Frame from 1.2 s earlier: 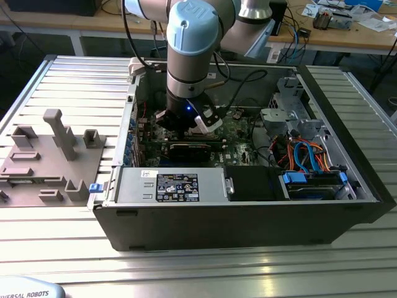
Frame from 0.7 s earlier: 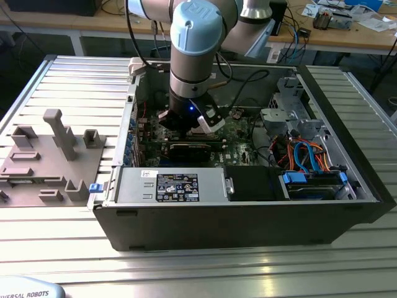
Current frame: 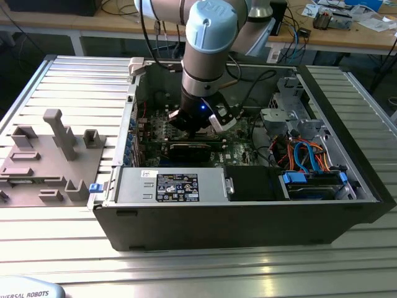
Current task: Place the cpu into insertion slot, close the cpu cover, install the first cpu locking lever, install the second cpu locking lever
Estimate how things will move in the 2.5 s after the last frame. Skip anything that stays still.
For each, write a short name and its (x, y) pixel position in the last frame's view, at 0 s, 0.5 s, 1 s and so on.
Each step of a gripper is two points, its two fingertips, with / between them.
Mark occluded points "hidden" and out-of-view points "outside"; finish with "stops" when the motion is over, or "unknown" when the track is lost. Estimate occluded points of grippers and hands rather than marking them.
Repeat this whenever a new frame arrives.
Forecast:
gripper: (190, 136)/(190, 136) (194, 135)/(194, 135) (195, 134)/(195, 134) (198, 132)/(198, 132) (198, 127)/(198, 127) (199, 123)/(199, 123)

